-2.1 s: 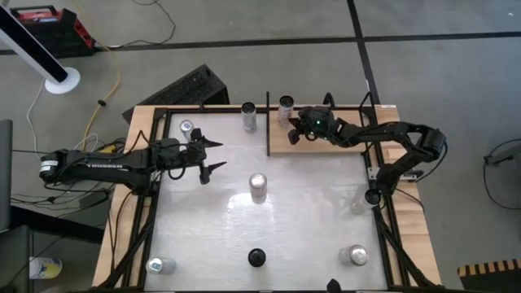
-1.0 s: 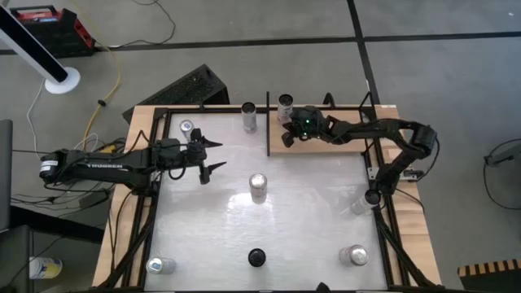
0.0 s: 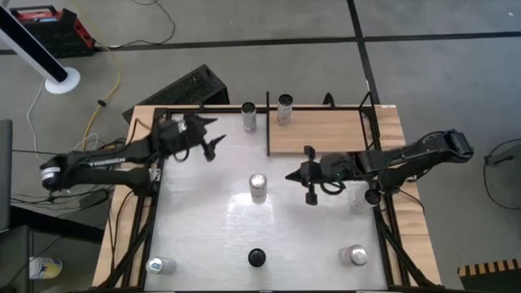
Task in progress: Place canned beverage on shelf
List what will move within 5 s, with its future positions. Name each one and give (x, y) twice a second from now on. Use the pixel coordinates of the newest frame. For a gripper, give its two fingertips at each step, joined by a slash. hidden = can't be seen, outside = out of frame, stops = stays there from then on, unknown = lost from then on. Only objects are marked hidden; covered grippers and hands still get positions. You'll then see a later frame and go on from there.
white can with black lid: (249, 117) (249, 117) (249, 117) (249, 117) (246, 119) (240, 126) (233, 135) (225, 144) (223, 147) (222, 150) (221, 152)
robot's left gripper: (218, 118)/(226, 133) (239, 94)/(246, 108) (247, 96)/(255, 112) (248, 103)/(255, 118) (247, 107)/(251, 117) (234, 135)/(227, 148) (218, 175)/(205, 186) (228, 135)/(229, 148) (218, 137)/(226, 145) stops
robot's right gripper: (286, 177)/(286, 177) (285, 172)/(286, 172) (287, 173)/(287, 173) (286, 172)/(286, 171) (287, 171)/(287, 170) (283, 168)/(283, 167) (258, 188)/(257, 184) (254, 179)/(253, 173) stops

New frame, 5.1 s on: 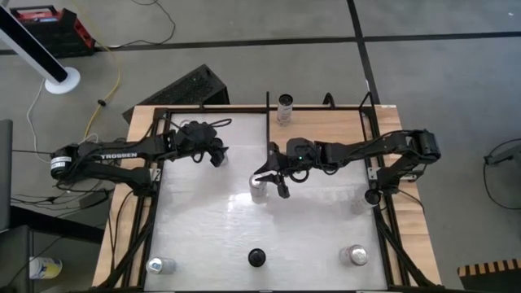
robot's left gripper: (218, 132)/(229, 147) (225, 135)/(228, 156) (220, 131)/(224, 150) (219, 134)/(223, 153) (219, 136)/(223, 152) (216, 135)/(223, 143) (207, 131)/(217, 139) (211, 135)/(222, 143) (222, 138)/(232, 147) (226, 136)/(235, 145) (225, 129)/(229, 143)

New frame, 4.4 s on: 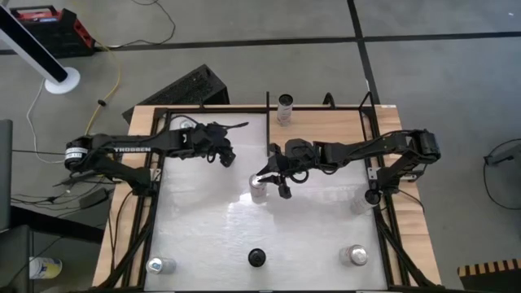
robot's left gripper: (224, 137)/(233, 147) (227, 127)/(233, 141) (219, 130)/(219, 145) (227, 131)/(224, 146) (227, 131)/(224, 149) (230, 138)/(226, 155) (228, 141)/(224, 156) (228, 141)/(230, 152) (233, 137)/(239, 148) (228, 135)/(236, 145) (228, 134)/(238, 145)

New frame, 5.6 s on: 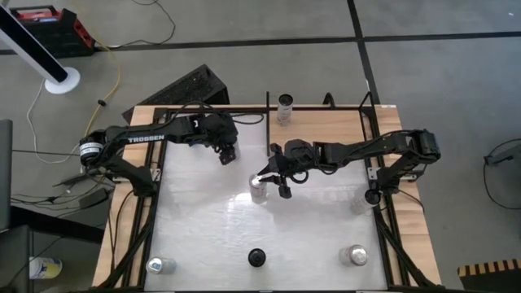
white can with black lid: (232, 147) (233, 149) (233, 153) (236, 157) (239, 157) (240, 157) (240, 157) (241, 157) (242, 157) (242, 157) (254, 152)
robot's left gripper: (229, 134)/(235, 148) (228, 136)/(230, 151) (225, 146)/(224, 161) (228, 152)/(226, 166) stops
robot's right gripper: (259, 181)/(258, 175) (259, 181)/(258, 175) (259, 181)/(258, 175) (254, 179)/(253, 173) (247, 156)/(247, 146) (238, 162)/(238, 144) (237, 157)/(238, 139) stops

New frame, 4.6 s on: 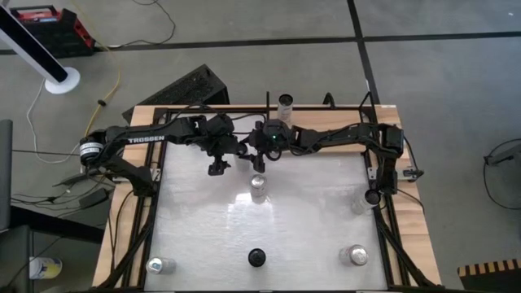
white can with black lid: (242, 157) (257, 150) (272, 144) (296, 126) (306, 115) (307, 112) stops
robot's left gripper: (233, 151)/(232, 166) (229, 152)/(227, 167) (224, 142)/(224, 158) (231, 148)/(230, 164) stops
robot's right gripper: (239, 156)/(240, 143) (240, 155)/(241, 141) (266, 146)/(266, 130) (299, 120)/(303, 106) (305, 110)/(309, 98) (307, 106)/(310, 95) (306, 106)/(308, 95) (306, 107)/(308, 95) (306, 107)/(309, 94) (311, 105)/(315, 90) (304, 144)/(298, 125)

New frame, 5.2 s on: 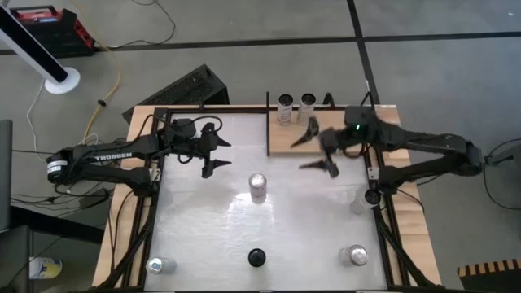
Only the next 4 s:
silver-topped can: (258, 186) (258, 186) (260, 186) (263, 186) (264, 187) (262, 197) stops
robot's left gripper: (231, 146)/(232, 161) (237, 163)/(234, 179) (254, 171)/(251, 188) (261, 172)/(259, 188) (263, 175)/(261, 191) (264, 189)/(256, 204) stops
robot's right gripper: (298, 169)/(290, 148) (278, 201)/(273, 183) (279, 202)/(275, 183) (278, 196)/(274, 178) (276, 190)/(274, 173) (276, 198)/(269, 180) (263, 204)/(256, 187) stops

